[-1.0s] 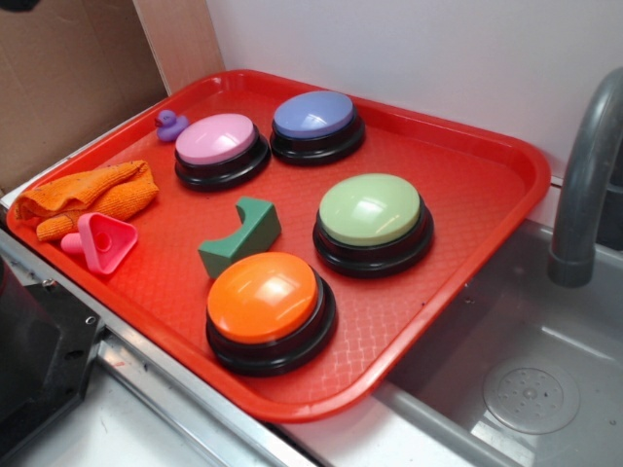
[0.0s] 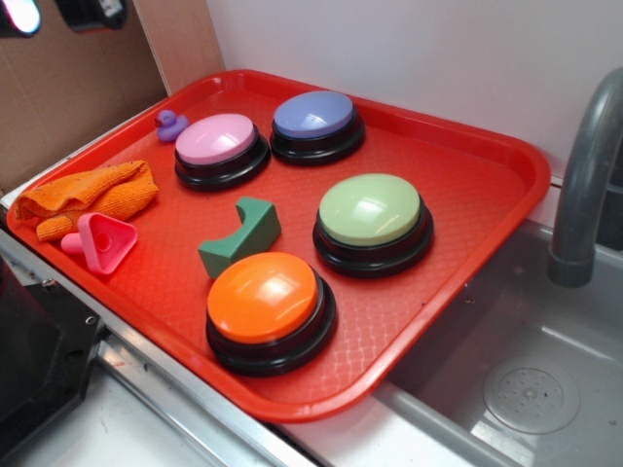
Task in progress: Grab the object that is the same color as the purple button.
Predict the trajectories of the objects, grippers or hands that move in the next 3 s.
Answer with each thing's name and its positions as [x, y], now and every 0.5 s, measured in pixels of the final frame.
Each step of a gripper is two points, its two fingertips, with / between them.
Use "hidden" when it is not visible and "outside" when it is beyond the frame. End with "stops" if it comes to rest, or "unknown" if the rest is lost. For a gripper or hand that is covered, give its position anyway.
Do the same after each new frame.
purple rubber duck: [171, 125] [171, 125] [171, 125] [172, 125] [173, 129] [168, 103] [162, 54]
robot's right gripper: [39, 44]/[109, 38] [80, 77]/[149, 57] [119, 127]/[177, 103] [155, 144]/[206, 119] [166, 143]/[204, 123] [148, 97]/[191, 84] [169, 69]/[210, 63]

